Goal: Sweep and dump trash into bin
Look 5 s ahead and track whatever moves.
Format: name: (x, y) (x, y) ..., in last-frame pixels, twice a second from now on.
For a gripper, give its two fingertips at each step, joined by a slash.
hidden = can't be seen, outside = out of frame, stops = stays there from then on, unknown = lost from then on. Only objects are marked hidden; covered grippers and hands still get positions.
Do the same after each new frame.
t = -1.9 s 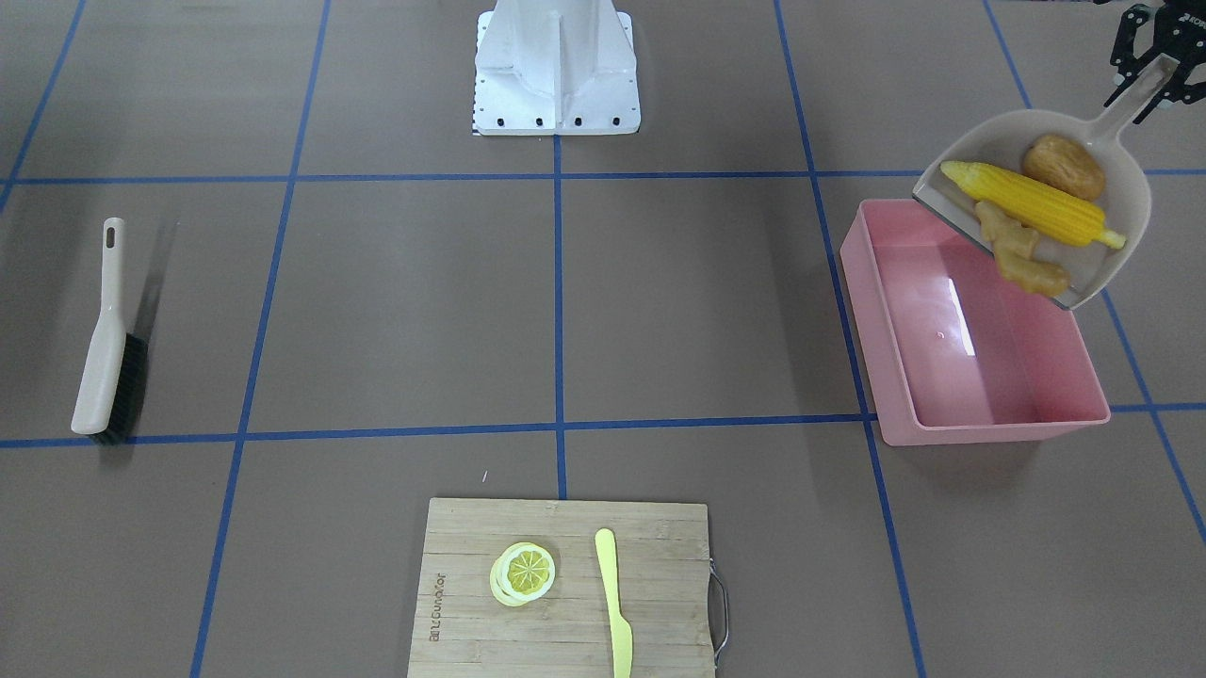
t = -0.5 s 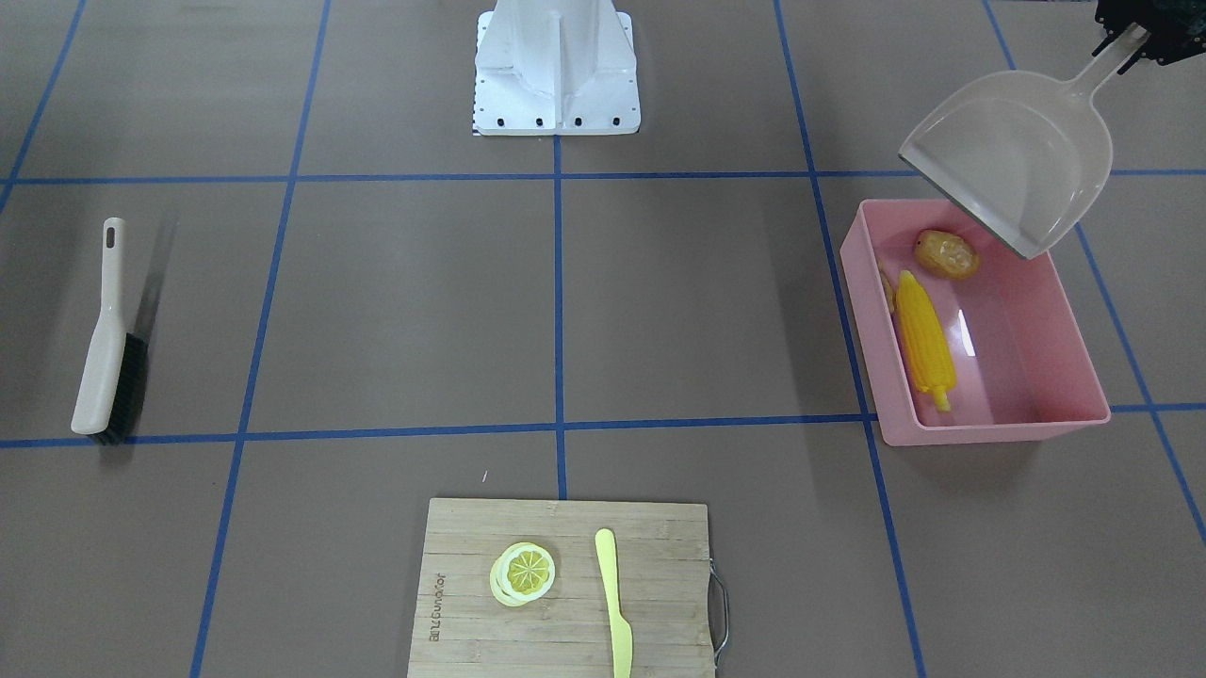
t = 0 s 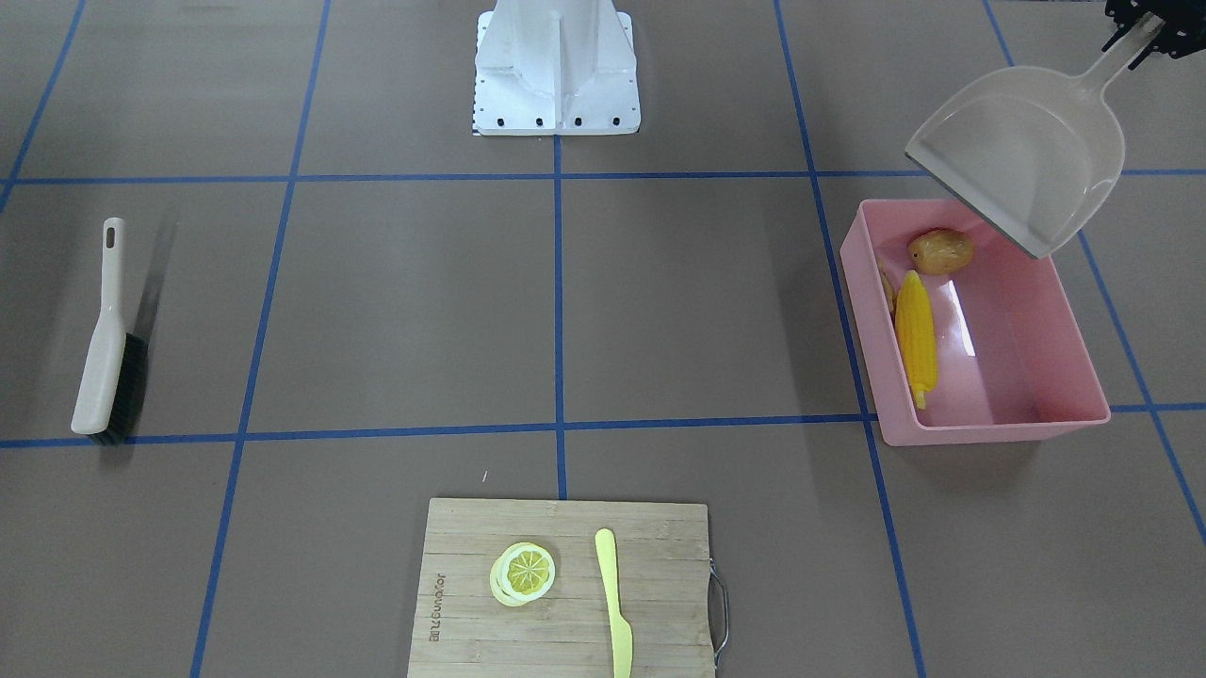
white dustpan: (1025, 151) (1051, 194) (1077, 237) (911, 249) (776, 255) (730, 280) (719, 307) (711, 308) (705, 311) stops
robot's left gripper: (1136, 66)/(1114, 50) (1186, 73)/(1160, 59) outside/(1189, 114) (1059, 205)/(1037, 181) (895, 241)/(887, 217) (842, 291)/(837, 268) (828, 317)/(824, 296) (815, 315)/(811, 294) (810, 320)/(806, 293) (815, 327)/(804, 272) (835, 300)/(815, 243)

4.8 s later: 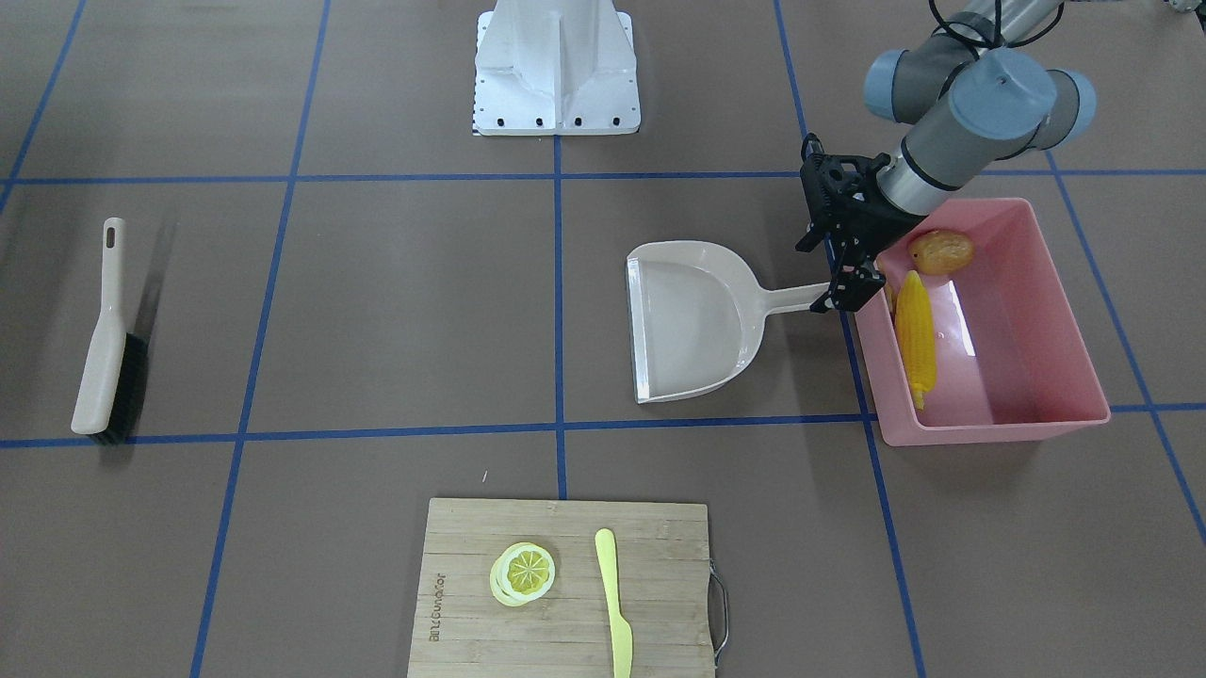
robot's left gripper: (816, 312)/(804, 257) (907, 301)/(868, 242) (1174, 297)/(1082, 248) outside outside outside outside outside outside stops

